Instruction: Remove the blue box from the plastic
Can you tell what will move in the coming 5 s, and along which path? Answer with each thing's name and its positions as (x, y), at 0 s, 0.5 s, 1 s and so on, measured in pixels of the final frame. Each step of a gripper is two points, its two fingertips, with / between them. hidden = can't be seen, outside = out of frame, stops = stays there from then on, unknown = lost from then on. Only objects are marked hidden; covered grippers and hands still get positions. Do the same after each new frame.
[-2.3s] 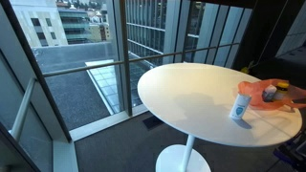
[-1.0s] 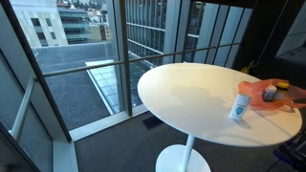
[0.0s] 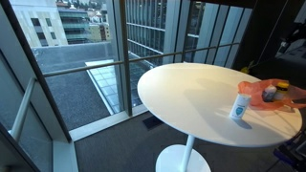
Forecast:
gripper: (304, 59)/(282, 54) (301, 60)/(279, 55) (301, 61)/(278, 56) (297, 67)/(275, 62) (297, 80)/(274, 77) (301, 88)/(278, 85) (301, 92)/(277, 89) (291, 92)/(269, 89) (285, 89)/(265, 86) (281, 88)/(261, 85) (279, 88)/(263, 86)

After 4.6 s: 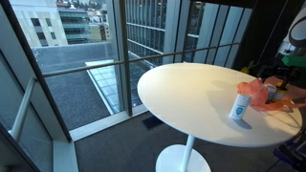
blue and white box: (269, 94) (269, 94) (271, 93) (275, 89) (278, 82) (271, 76) (257, 78) (247, 86) (241, 94) (237, 98) (237, 99)
gripper: (281, 88)/(261, 85) (277, 89)/(264, 87) (275, 88)/(265, 87) (283, 82)/(272, 81) (289, 76)/(278, 76) (282, 70)/(271, 69) (267, 71)/(257, 71) (254, 80)/(245, 81) (247, 87)/(238, 87) (246, 91)/(236, 91) (250, 90)/(234, 89)

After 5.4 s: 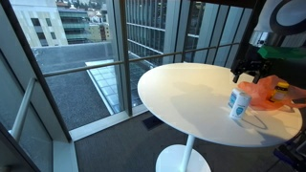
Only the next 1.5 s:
gripper: (254, 83)/(235, 82) (270, 72)/(251, 72) (297, 59)/(280, 61) outside

